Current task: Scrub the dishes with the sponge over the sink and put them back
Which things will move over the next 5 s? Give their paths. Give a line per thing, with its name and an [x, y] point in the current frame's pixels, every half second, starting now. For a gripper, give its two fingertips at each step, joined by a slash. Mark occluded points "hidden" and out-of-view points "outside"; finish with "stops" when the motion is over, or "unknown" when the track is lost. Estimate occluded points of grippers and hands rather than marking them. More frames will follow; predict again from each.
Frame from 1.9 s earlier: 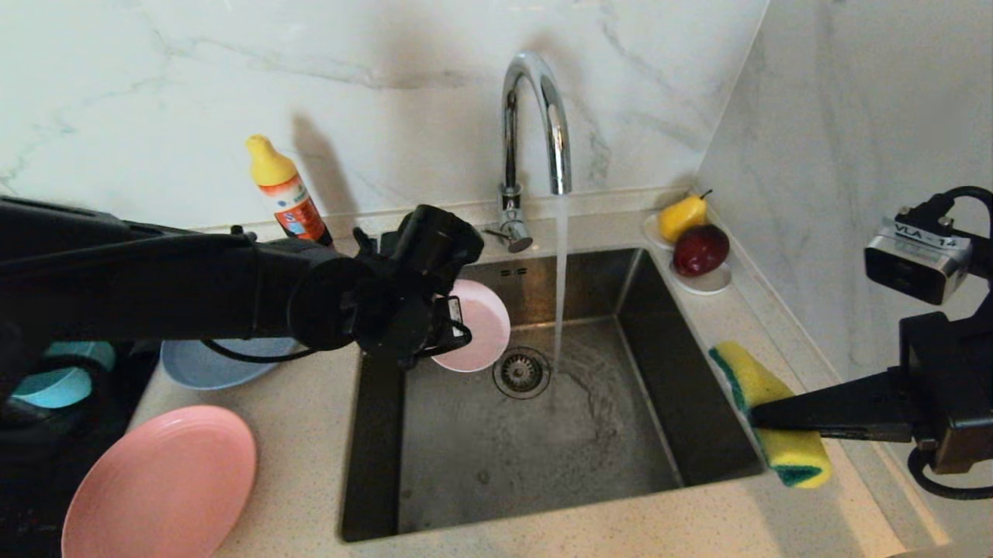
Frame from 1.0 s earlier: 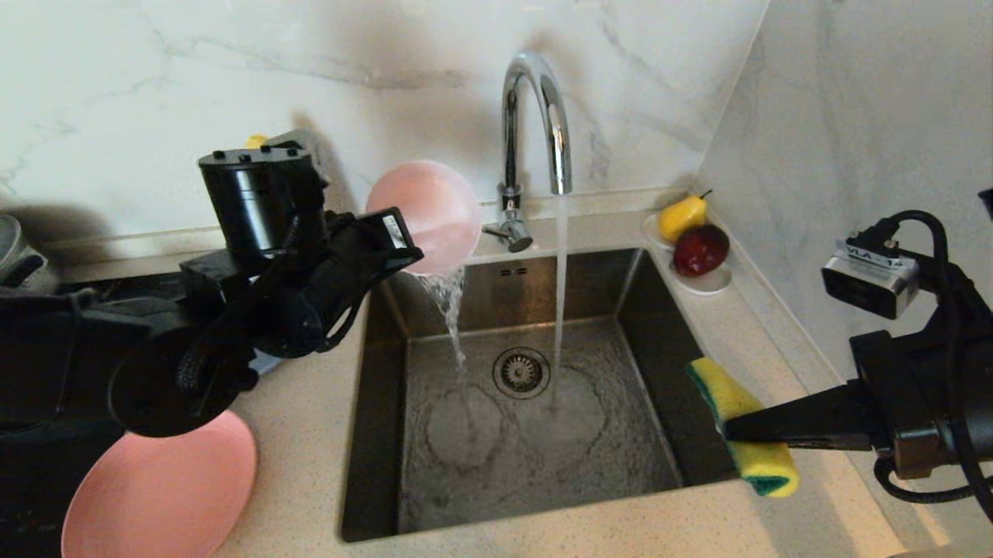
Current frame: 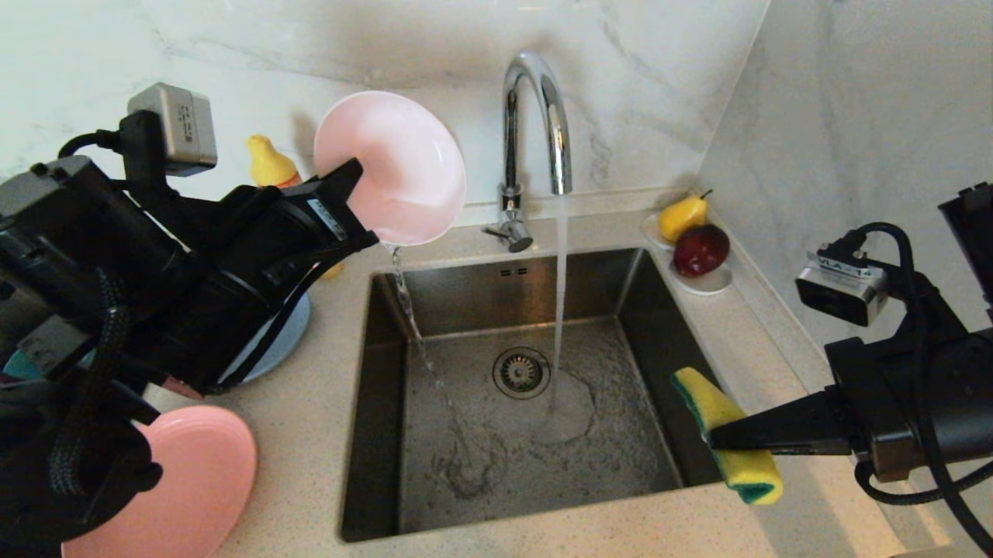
pink bowl: [389, 169] [404, 249] [414, 344] [466, 356] [503, 355] [505, 350] [506, 352] [509, 362] [517, 363] [525, 364] [525, 364]
yellow and green sponge: [728, 437] [724, 425] [720, 426] [660, 475] [588, 480] [551, 451] [527, 422] [524, 395] [524, 376] [523, 358] [530, 362]
robot's left gripper: [350, 168]/[351, 168] [360, 204]/[361, 204] [378, 334]/[380, 334] [425, 352]/[426, 352] [453, 338]/[454, 338] [456, 340]/[457, 340] [454, 333]/[456, 333] [457, 346]/[458, 346] [470, 343]/[471, 343] stops
robot's right gripper: [718, 436]/[719, 437] [716, 436]/[717, 436] [708, 426]/[708, 426] [665, 506]/[665, 507] [580, 483]/[582, 483] [538, 450]/[539, 450] [517, 421]/[518, 421] [525, 390]/[526, 391] [534, 360]/[535, 361] [520, 356]/[521, 357] [520, 396]/[521, 397]

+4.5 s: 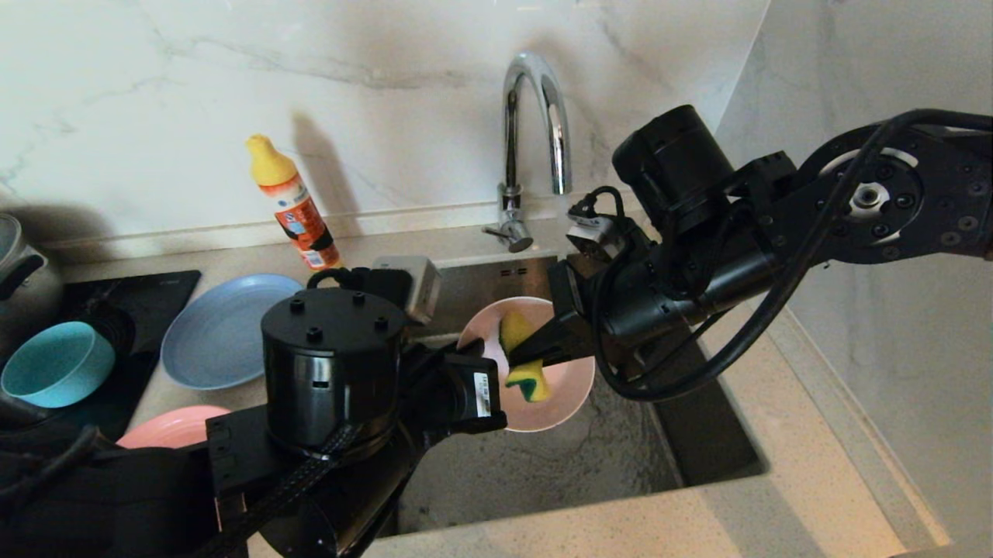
yellow and green sponge: [523, 357] [531, 363] [539, 369] [545, 374] [535, 360] [558, 363] [559, 386] [531, 418] [517, 402] [530, 364] [543, 355]
robot's right gripper: [519, 357]/[521, 358] [521, 398]/[522, 399] [525, 401]/[527, 402] [542, 372]/[544, 373] [532, 358]/[533, 359] [560, 346]/[561, 347] [566, 387]/[567, 387] [525, 428]/[527, 429] [506, 404]/[508, 405] [519, 356]/[520, 357] [557, 343]/[559, 344]

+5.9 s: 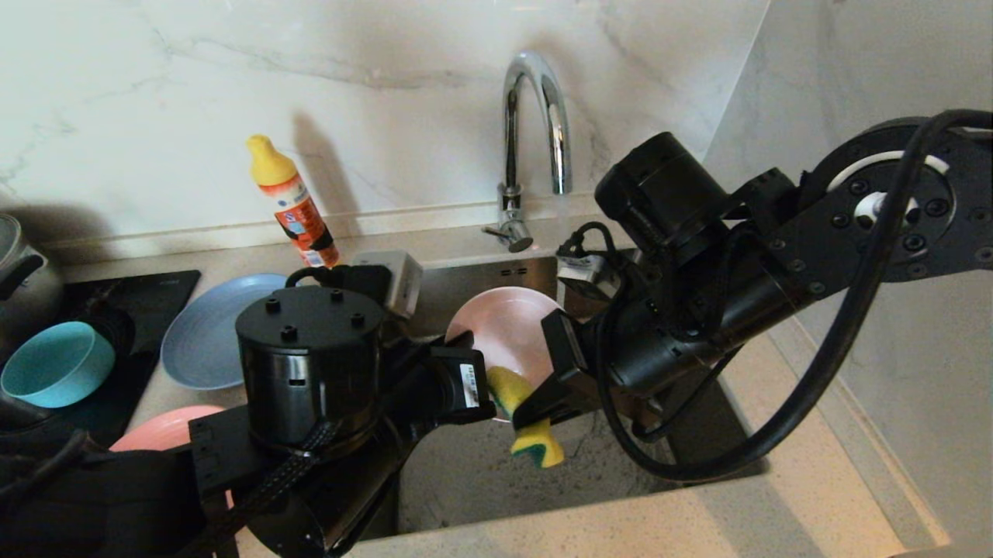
pink bowl: [512, 355] [513, 362] [512, 364] [503, 355] [499, 339] [510, 323] [529, 317] [546, 317] [544, 327] [517, 325] [465, 300]
yellow and green sponge: [524, 417] [525, 379] [541, 351] [592, 352] [664, 359] [749, 354] [793, 351] [819, 349] [817, 355] [808, 367] [796, 373]
robot's left gripper: [462, 336]/[464, 337] [462, 346]/[463, 346] [461, 348]/[462, 348] [453, 340]/[455, 340] [441, 329]/[442, 329] [462, 323]/[463, 323] [493, 326]/[494, 326] [506, 324]/[507, 323] [503, 337]/[504, 337] [482, 335]/[483, 335] [417, 308]/[418, 307]
robot's right gripper: [522, 418]/[524, 418] [504, 396]/[506, 396] [538, 341]/[540, 342] [591, 369]/[592, 370] [652, 343]/[653, 344] [740, 347]/[741, 348] [798, 345]/[799, 346] [806, 347]/[807, 348] [807, 351]/[807, 353] [798, 364]/[798, 366] [788, 374]/[789, 375]

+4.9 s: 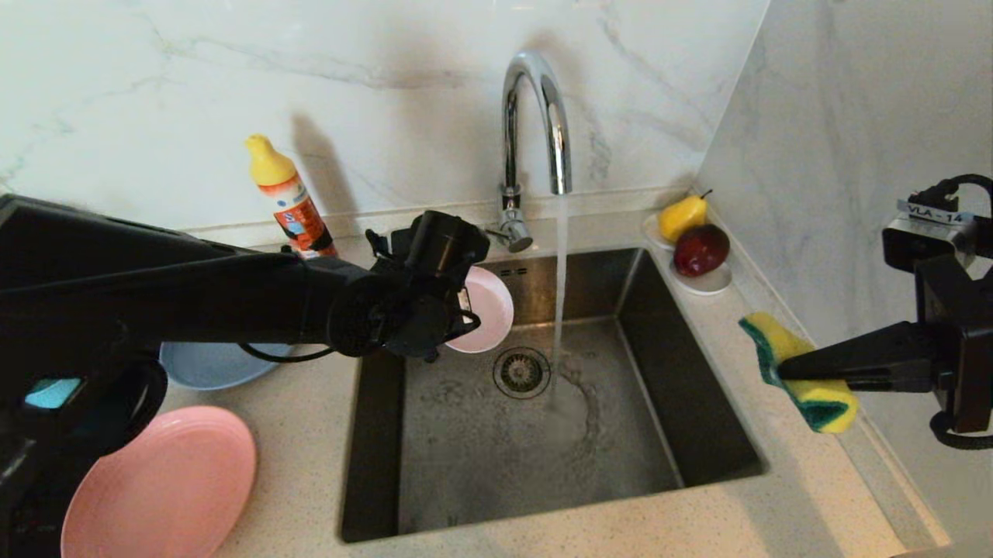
pink bowl: [469, 308] [456, 278] [452, 257] [439, 246] [424, 243] [410, 259] [255, 293] [112, 341] [43, 386] [26, 423] [9, 460]
yellow and green sponge: [797, 372] [790, 374] [780, 372] [776, 370] [777, 371] [800, 395] [822, 414] [812, 415] [796, 413] [785, 415] [774, 417]
robot's left gripper: [428, 312]/[429, 312] [409, 285]/[410, 285] [409, 247]/[410, 247] [392, 232]/[394, 232] [382, 226]/[383, 226] [369, 263]/[370, 263] [234, 313]/[235, 312] [39, 381]/[41, 380] outside outside outside
robot's right gripper: [789, 370]/[789, 371] [783, 375]/[784, 377] [770, 370]/[771, 372] [768, 366]/[768, 367] [768, 365]/[768, 366] [786, 389]/[787, 391] [812, 421]/[813, 422] [802, 412]/[802, 413] [785, 414]/[786, 415] [774, 410]/[775, 411] [767, 413]/[768, 415]

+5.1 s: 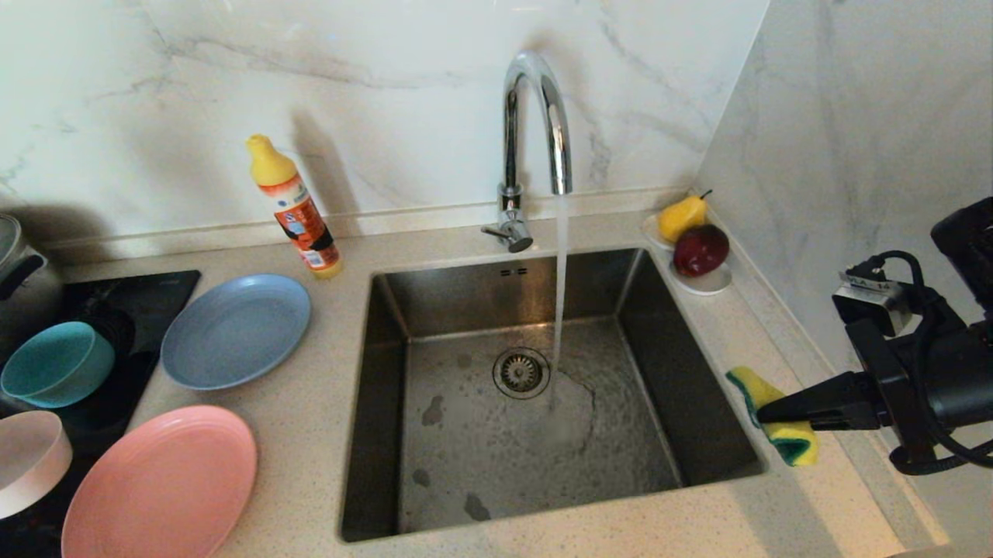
pink bowl: [6, 465] [5, 450] [9, 442] stops
robot's left gripper: outside outside outside outside outside [5, 372]/[6, 371] [98, 374]/[117, 365] [115, 380]/[171, 350] [131, 383]/[196, 347] [145, 382]/[212, 343] [158, 377]/[225, 339]

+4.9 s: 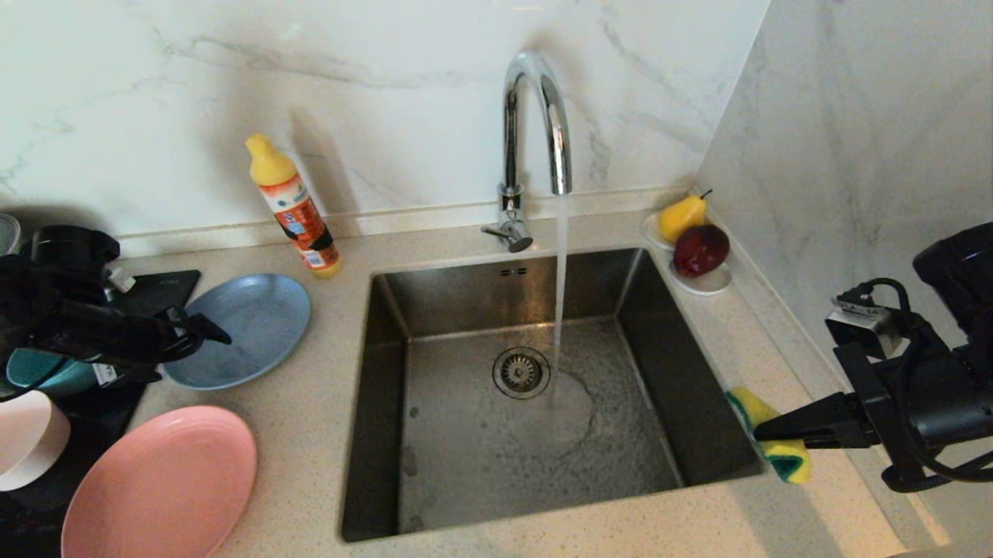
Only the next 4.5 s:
yellow and green sponge: [770, 436] [765, 430] [765, 427] [764, 425] [765, 425] [766, 426] [772, 423] [781, 419] [805, 425] [819, 433]
blue plate: [236, 330] [236, 330] [236, 326] [207, 324] [184, 301] [165, 273] [235, 280] [351, 304] [471, 300] [536, 309]
robot's left gripper: [157, 378]/[224, 339] [161, 375]/[220, 341] [171, 360]/[179, 356] [128, 358]/[131, 356] [100, 322]/[101, 321] [56, 293]/[57, 292] [89, 292]/[90, 291] [262, 304]/[263, 303] [396, 297]/[397, 296] [469, 297]/[470, 297]
robot's right gripper: [764, 433]/[765, 434] [761, 429]/[762, 430] [761, 425]/[762, 427] [759, 421]/[760, 422] [758, 423]/[759, 424] [760, 426]/[761, 427] [763, 428]/[764, 429] [775, 417]/[775, 418] [797, 422]/[798, 424] [813, 437]/[814, 438]

